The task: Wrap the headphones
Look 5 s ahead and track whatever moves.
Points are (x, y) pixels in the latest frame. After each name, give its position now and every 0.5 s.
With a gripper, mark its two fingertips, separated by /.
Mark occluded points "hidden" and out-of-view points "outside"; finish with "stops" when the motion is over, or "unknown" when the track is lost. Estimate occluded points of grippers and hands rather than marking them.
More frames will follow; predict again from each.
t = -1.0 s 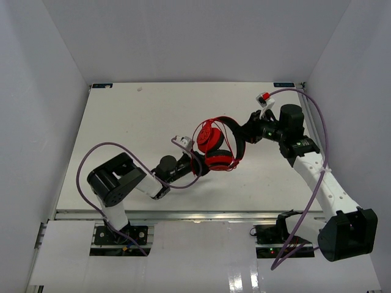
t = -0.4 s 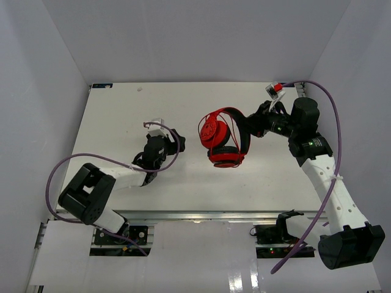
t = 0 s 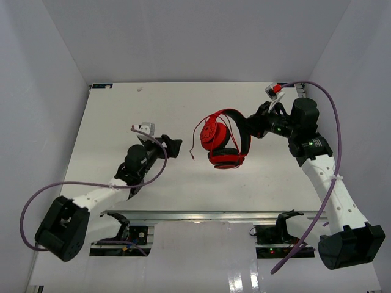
red and black wired headphones: (224, 139) (224, 140) (224, 140) (225, 141) (224, 142) (224, 142) (225, 145) (225, 146) (225, 140) (228, 136) (229, 130)
robot's left gripper: (164, 138)/(181, 140) (175, 155)/(186, 170) (192, 141)/(203, 158) (205, 145)/(205, 145) (207, 145)/(207, 145) (208, 145)/(208, 145) (198, 153)/(203, 164) (191, 146)/(202, 163) (210, 150)/(210, 150) (218, 170)/(218, 170) (227, 161)/(228, 161)
robot's right gripper: (237, 123)/(238, 123) (237, 125)/(238, 124) (237, 125)/(238, 125) (237, 125)/(238, 125) (237, 126)/(238, 125) (237, 126)/(238, 126) (237, 128)/(238, 127) (237, 130)/(238, 129) (238, 128)/(239, 128) (248, 136)/(249, 136) (250, 137)/(251, 137)

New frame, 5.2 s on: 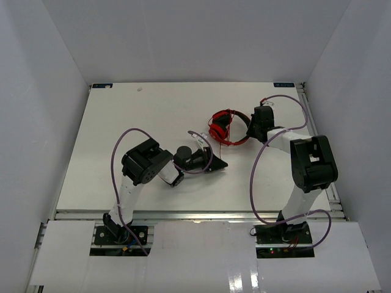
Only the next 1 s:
red and black wired headphones: (229, 127) (216, 129) (216, 129)
robot's left gripper: (226, 164)/(228, 165) (217, 172)/(221, 173) (190, 153)/(201, 162)
robot's right gripper: (249, 131)/(250, 131) (235, 130)/(240, 131) (236, 129)/(251, 126)

